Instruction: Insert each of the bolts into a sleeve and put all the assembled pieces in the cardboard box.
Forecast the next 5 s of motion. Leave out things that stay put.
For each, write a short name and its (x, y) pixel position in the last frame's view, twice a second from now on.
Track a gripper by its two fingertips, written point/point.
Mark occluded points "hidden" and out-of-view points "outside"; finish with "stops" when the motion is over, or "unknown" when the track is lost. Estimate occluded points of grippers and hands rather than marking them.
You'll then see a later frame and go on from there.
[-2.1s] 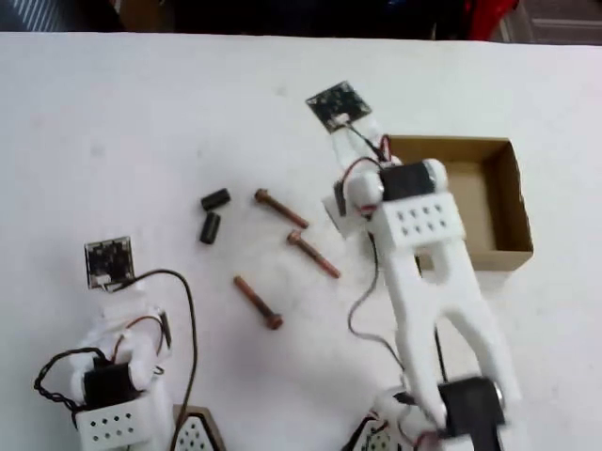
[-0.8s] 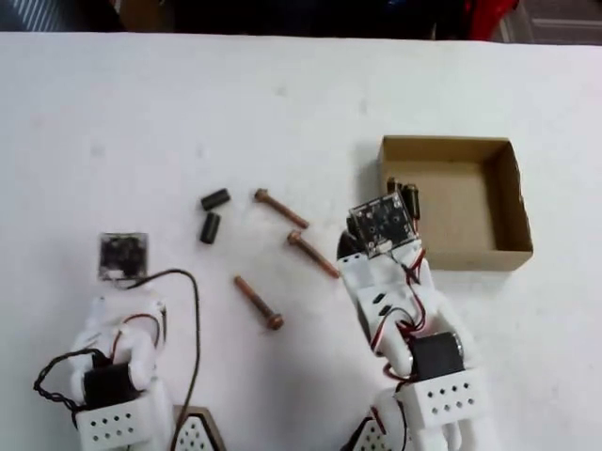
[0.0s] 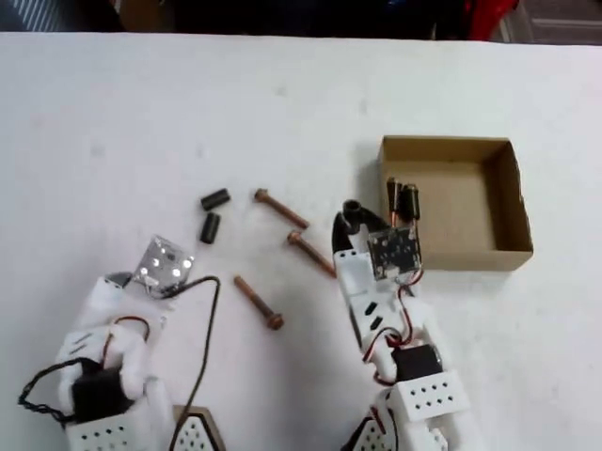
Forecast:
black sleeve: (352, 213) (352, 209) (352, 212) (352, 212) (382, 210) (405, 207) stops
left gripper: (130, 275)/(141, 282) (128, 263)/(143, 272) (177, 263)/(184, 289) (199, 258)/(196, 286) (228, 271)/(211, 295) (245, 284)/(226, 306) (248, 287)/(229, 309) (254, 291)/(235, 315) (259, 297)/(243, 319) (259, 297)/(248, 310) (257, 287)/(251, 297)
right gripper: (339, 213)/(360, 209) (339, 208)/(361, 202) (339, 212)/(360, 207) (339, 212)/(360, 207) (369, 207)/(391, 204) (391, 206)/(416, 206) stops

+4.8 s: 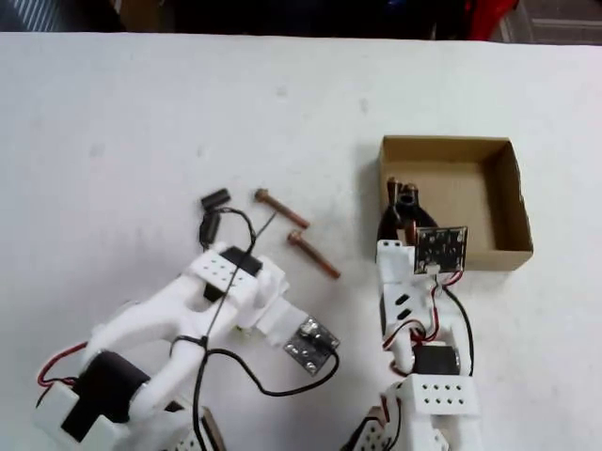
copper bolt: hidden hidden hidden (183, 269) (184, 271) (187, 281) (186, 280) (186, 279) (186, 277) (185, 275) (184, 269)
left gripper: (259, 297)/(251, 305) (254, 273)/(251, 284) (222, 244)/(231, 251) (182, 248)/(194, 251) (183, 255)/(199, 261) (184, 267)/(203, 276) (184, 269)/(199, 277) (182, 269)/(197, 276) (182, 266)/(195, 272) (182, 262)/(194, 268) (180, 254)/(193, 258)

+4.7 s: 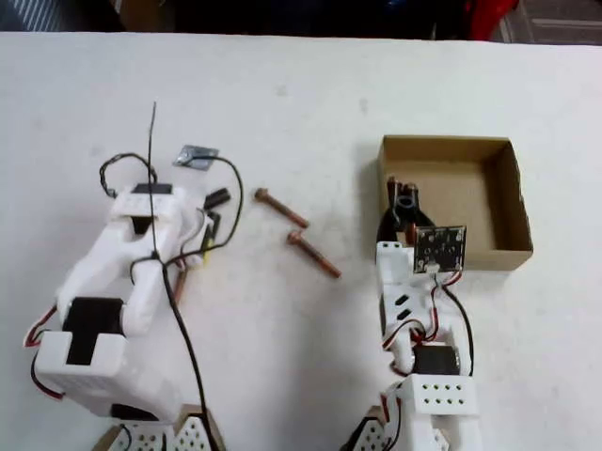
copper bolt: (185, 274) (183, 265) (181, 256) hidden (165, 204) (160, 168) (218, 162) (250, 162) (255, 170) stops
black sleeve: (404, 209) (391, 212) (378, 215) (329, 225) (287, 243) (280, 225) (266, 229) stops
left gripper: (182, 261)/(194, 266) (180, 249)/(192, 253) (178, 237)/(190, 241) (155, 221)/(168, 224) (158, 205)/(173, 206) (149, 167)/(174, 168) (205, 159)/(233, 163) (236, 158)/(265, 162) (242, 165)/(270, 170) stops
right gripper: (390, 208)/(415, 208) (378, 211)/(401, 209) (365, 214)/(388, 210) (316, 227)/(337, 219) (275, 247)/(295, 235) (267, 228)/(288, 215) (254, 232)/(275, 218) stops

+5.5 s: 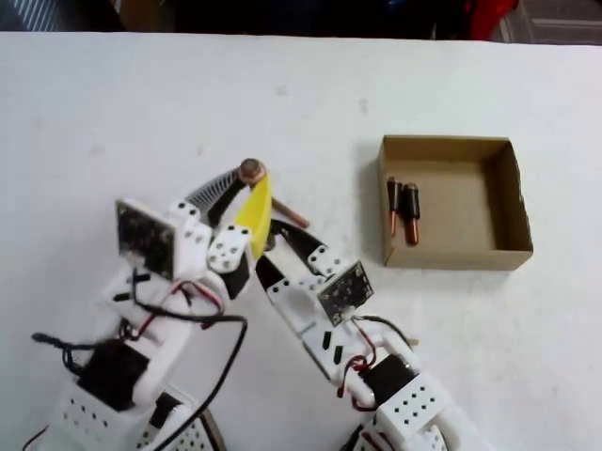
copper bolt: (251, 174) (255, 190) (258, 206) (260, 216) (261, 225) (263, 226) (266, 228) (273, 224) (287, 225) (303, 229) (319, 232)
black sleeve: (263, 230) hidden hidden hidden (263, 233) (265, 233) (267, 235) (275, 231) (289, 232) (304, 236) (320, 241)
left gripper: (239, 169)/(267, 174) (243, 186)/(269, 191) (247, 203)/(272, 208) (244, 206)/(279, 218) (234, 199)/(295, 226) (171, 186)/(239, 200) (137, 205)/(158, 209) (139, 231)/(145, 233) (144, 255)/(150, 257) (149, 279)/(156, 280) (154, 303)/(162, 303)
right gripper: (251, 234)/(272, 220) (250, 235)/(271, 221) (250, 236)/(271, 221) (249, 236)/(271, 222) (249, 236)/(272, 222) (251, 234)/(274, 221) (253, 236)/(276, 223) (261, 232)/(284, 219) (276, 235)/(298, 223) (292, 240)/(314, 229) (308, 244)/(329, 235)

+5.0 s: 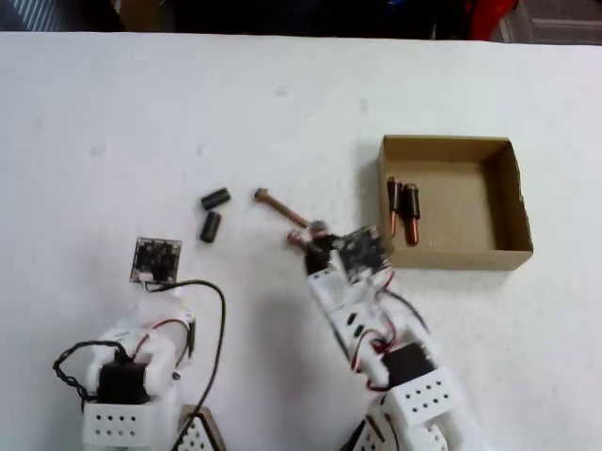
copper bolt: (319, 232) (416, 186) (455, 162) (445, 184) (434, 197) (426, 201) (424, 202) hidden hidden hidden hidden
black sleeve: (320, 241) (415, 191) (454, 163) (445, 179) hidden (423, 192) (423, 192) hidden hidden hidden hidden
left gripper: (154, 303)/(162, 303) (154, 303)/(162, 303) (154, 303)/(162, 303) (154, 303)/(162, 303) (154, 303)/(162, 303) (154, 303)/(162, 303) (154, 303)/(162, 303) (154, 303)/(162, 303) (153, 302)/(160, 303) (144, 300)/(152, 301) (131, 299)/(138, 301)
right gripper: (308, 244)/(329, 235) (402, 190)/(426, 189) (442, 160)/(465, 164) (436, 178)/(454, 180) (423, 187)/(443, 188) (419, 173)/(444, 173) (404, 158)/(430, 154) (398, 160)/(422, 154) (401, 176)/(425, 170) (376, 202)/(399, 196) (363, 228)/(384, 223)

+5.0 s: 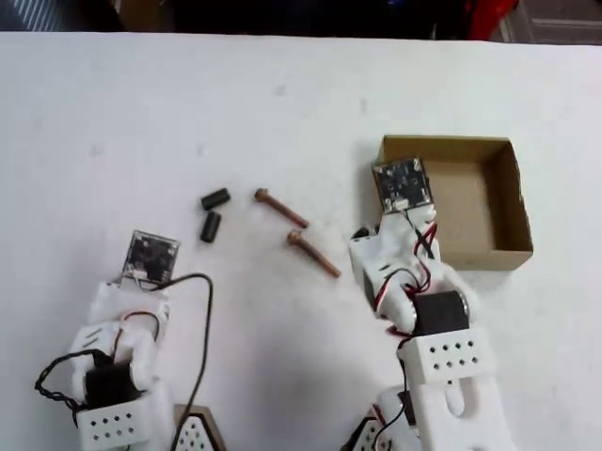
black sleeve: (210, 227) (210, 227) (210, 227) (210, 227) (210, 227) (210, 227) (210, 227) (212, 229) (218, 231) stops
left gripper: (131, 299)/(138, 301) (131, 301)/(138, 302) (114, 308)/(121, 307) stops
right gripper: (363, 228)/(384, 223) (324, 250)/(344, 239) (269, 230)/(290, 217) (231, 211)/(256, 202) (207, 201)/(234, 195) (202, 204)/(230, 201) (200, 206)/(229, 204) (202, 207)/(229, 206) (205, 210)/(228, 204) (209, 208)/(228, 201) (212, 203)/(229, 197)

